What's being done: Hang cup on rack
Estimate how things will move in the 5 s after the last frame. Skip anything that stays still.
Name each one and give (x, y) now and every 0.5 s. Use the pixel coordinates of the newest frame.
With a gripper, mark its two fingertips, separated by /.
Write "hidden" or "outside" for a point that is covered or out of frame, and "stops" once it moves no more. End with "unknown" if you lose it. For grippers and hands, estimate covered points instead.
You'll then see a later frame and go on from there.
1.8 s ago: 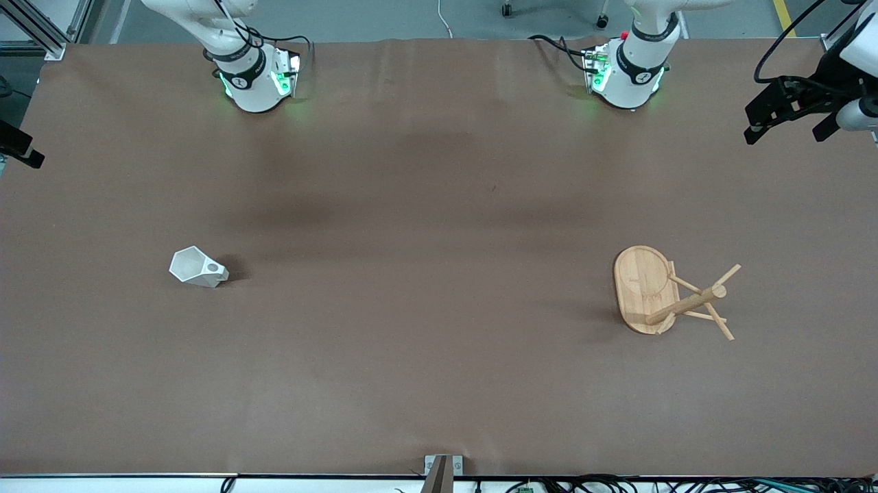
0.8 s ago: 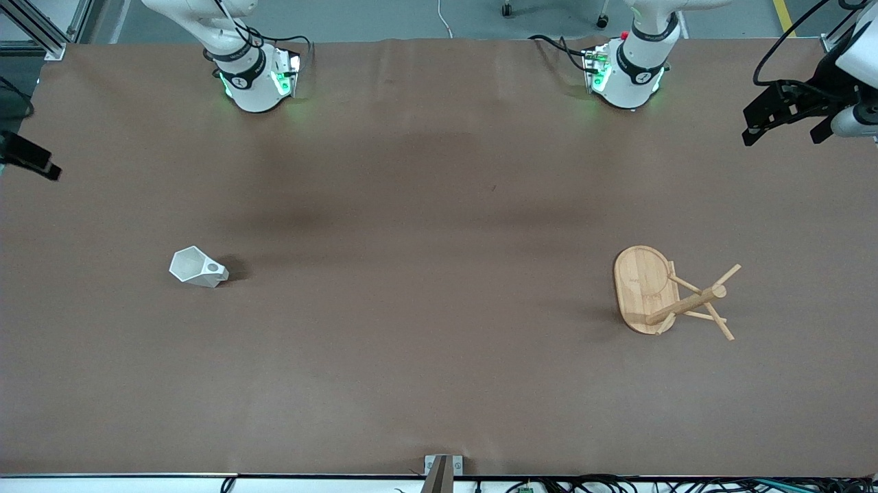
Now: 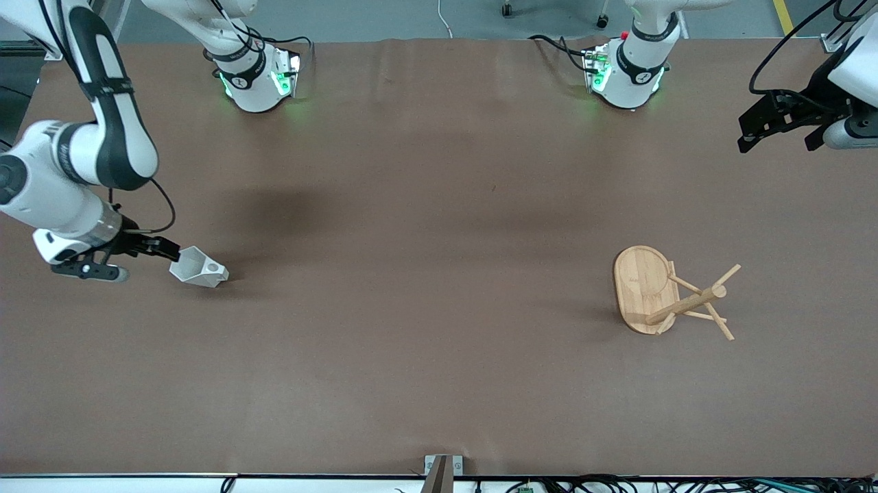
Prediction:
white faceted cup: (198, 267) (198, 267) (198, 267) (196, 266) (184, 263) (235, 231) (333, 182) (384, 139) (402, 122) (408, 116) (410, 117)
robot's left gripper: (742, 149)/(804, 146) (744, 148)/(806, 146) (744, 148)/(807, 146) (743, 150)/(805, 148) (670, 160)/(725, 167) (578, 139)/(631, 160) (474, 79)/(518, 117) (427, 88)/(456, 135) (410, 86)/(434, 133) (411, 90)/(435, 135) (413, 96)/(433, 135)
robot's right gripper: (137, 253)/(175, 257) (160, 261)/(195, 265) (170, 263)/(192, 265) (179, 266)/(182, 266) (164, 265)/(167, 265) (215, 234)/(217, 233) (327, 190)/(328, 189) (378, 143)/(379, 142) (395, 128)/(397, 127) (402, 123)/(403, 121) (406, 121)/(406, 119)

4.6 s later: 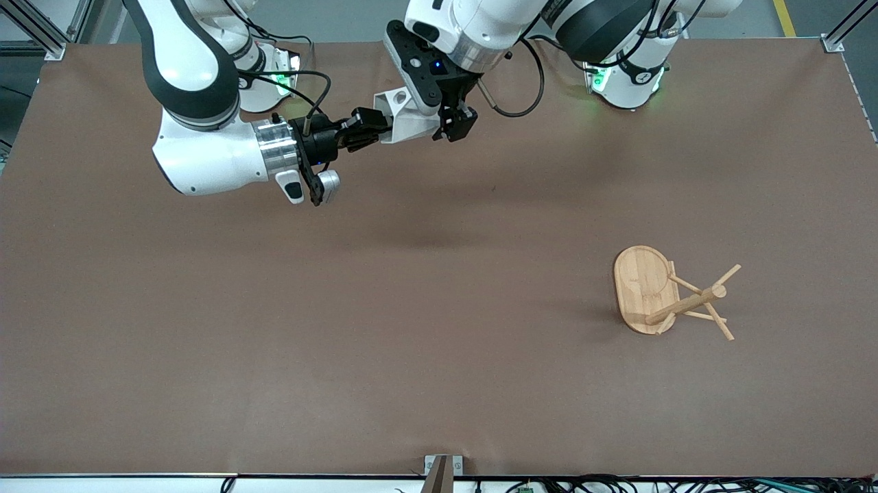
white faceted cup: (409, 115) (410, 118) (411, 120) (413, 123) (413, 130) (448, 178) (505, 221) (566, 262) (602, 268) (637, 274) (655, 279)
robot's left gripper: (412, 91)/(435, 136) (413, 98)/(432, 133) (414, 100)/(433, 135) (417, 104)/(436, 139) (421, 111)/(440, 146) (446, 148)/(471, 179) (491, 199)/(526, 218) (558, 236)/(591, 250) (615, 245)/(646, 262) (642, 249)/(673, 266) (652, 254)/(684, 270)
robot's right gripper: (405, 120)/(406, 119) (405, 121)/(406, 120) (405, 121)/(407, 118) (394, 126)/(405, 108) (323, 152)/(338, 135) (187, 192)/(221, 187) (71, 219)/(121, 223) outside/(50, 160) outside/(46, 165) stops

